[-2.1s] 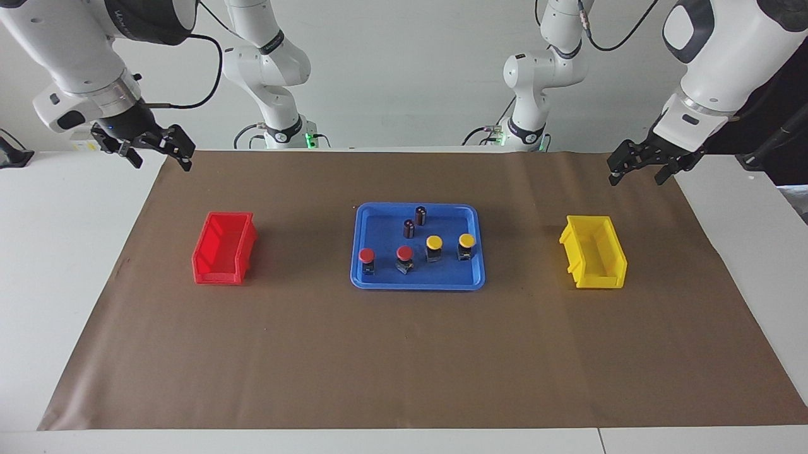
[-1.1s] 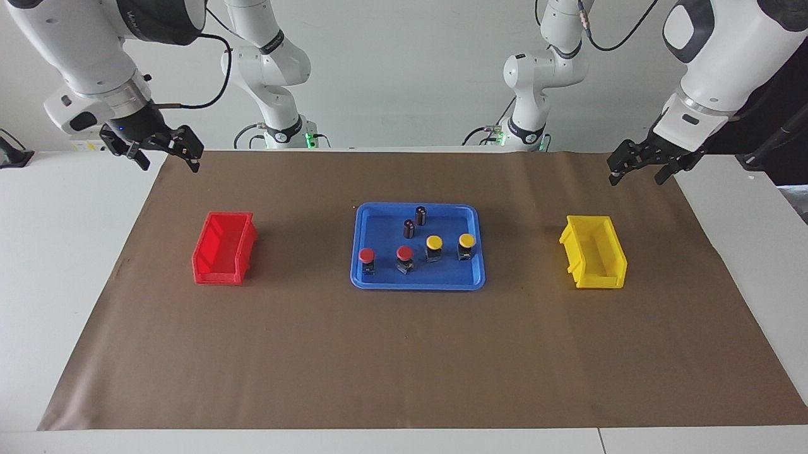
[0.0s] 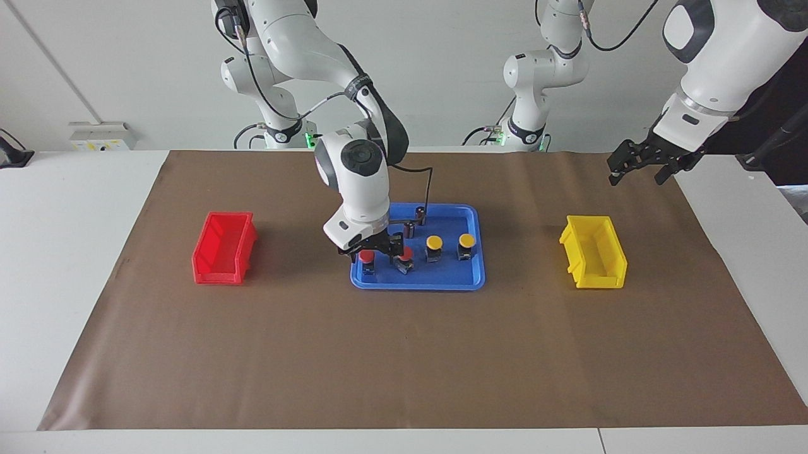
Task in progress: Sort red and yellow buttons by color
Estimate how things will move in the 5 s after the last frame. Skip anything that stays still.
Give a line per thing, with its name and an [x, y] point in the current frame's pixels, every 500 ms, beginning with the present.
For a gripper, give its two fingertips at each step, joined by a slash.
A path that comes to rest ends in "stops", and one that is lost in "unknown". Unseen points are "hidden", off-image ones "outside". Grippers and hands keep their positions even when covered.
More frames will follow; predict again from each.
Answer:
red button: [367, 261] [367, 261] [365, 260] [289, 239] [227, 226] [223, 231] [225, 234] stops
robot's right gripper: [355, 261]/[389, 262] [353, 260]/[379, 261] [356, 259]/[371, 259] [256, 229]/[273, 228] [217, 223]/[233, 221] [214, 228]/[230, 226] [216, 233]/[233, 231] [200, 227]/[229, 223] [271, 229]/[312, 225] [379, 248]/[418, 248] [391, 258]/[424, 257]

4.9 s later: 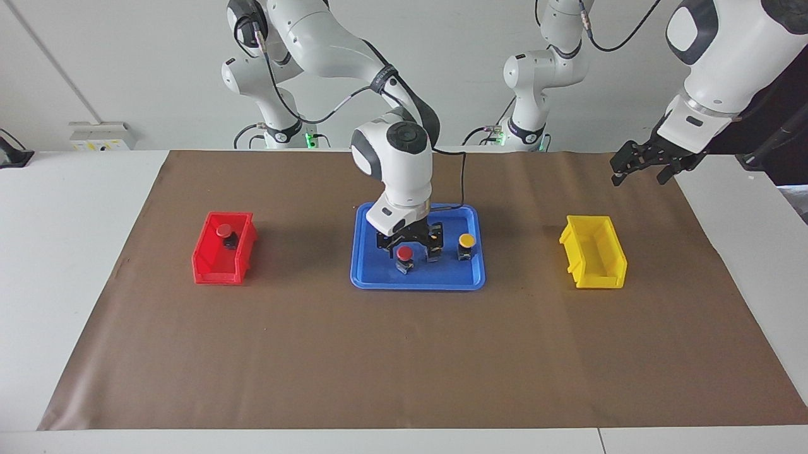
red button: [404, 259] [404, 259] [404, 259] [397, 257] [319, 248] [215, 242] [212, 249] [217, 253] [222, 255] stops
yellow button: [466, 246] [466, 246] [466, 246] [468, 246] [469, 241] [528, 225] [585, 227] [599, 235] [595, 240] stops
robot's left gripper: [618, 183]/[660, 181] [498, 220]/[531, 215] [459, 234]/[486, 229] [459, 242]/[478, 238] [462, 240]/[475, 237] [548, 219]/[564, 216] [608, 218]/[624, 216] [599, 232]/[613, 230] [590, 238]/[604, 236] [588, 236]/[617, 233] [624, 179]/[666, 179]
robot's right gripper: [393, 256]/[427, 256] [389, 257]/[421, 257] [392, 260]/[414, 260] [393, 258]/[408, 258] [314, 250]/[332, 249] [191, 244]/[210, 241] [192, 253]/[209, 250] [205, 255]/[222, 252] [208, 256]/[229, 252] [170, 219]/[213, 214] [135, 159]/[183, 159]

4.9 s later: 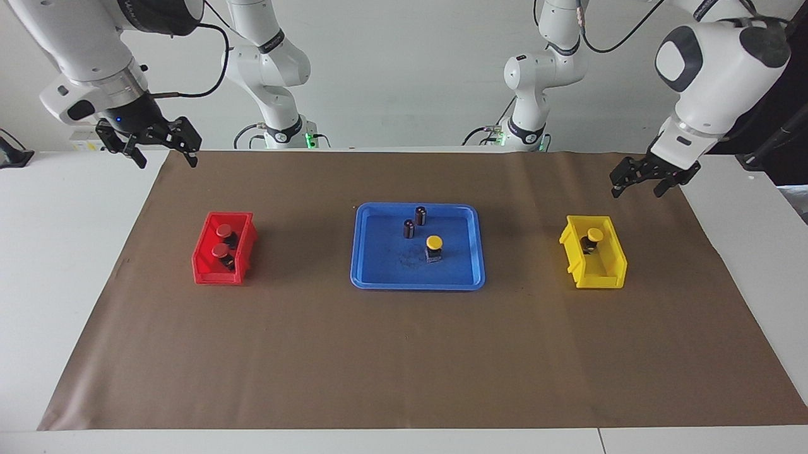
yellow button: [433, 248] [433, 248] [433, 248] [433, 248] [437, 247] [479, 236] [564, 230] [611, 240] [605, 251] [601, 259] [596, 259]
robot's left gripper: [617, 196]/[656, 195] [528, 213]/[567, 211] [434, 240]/[469, 237] [415, 244]/[449, 242] [427, 249]/[441, 248] [460, 236]/[475, 233] [570, 221]/[587, 221] [609, 240]/[625, 240] [602, 249]/[618, 249] [597, 256]/[612, 256] [588, 259]/[603, 259]
robot's right gripper: [145, 165]/[192, 165] [125, 163]/[171, 164] [130, 165]/[177, 165] stops

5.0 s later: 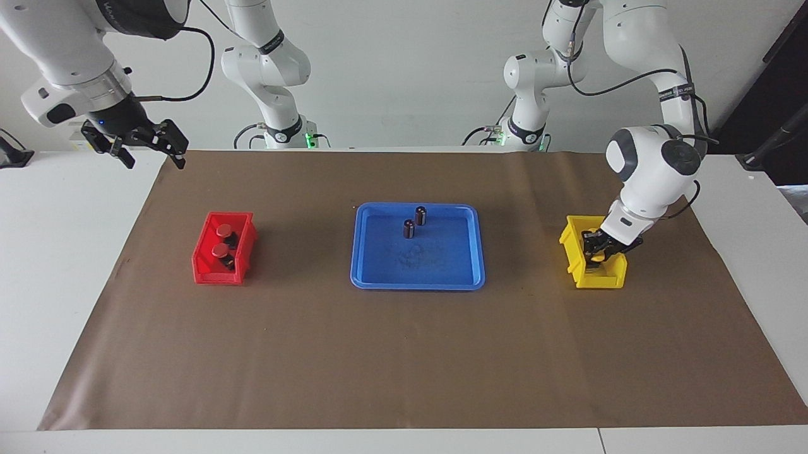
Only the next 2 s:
robot's left gripper: [588, 259]/[603, 259] [588, 260]/[605, 260] [588, 261]/[619, 260] [616, 234]/[656, 234] [621, 176]/[665, 177]

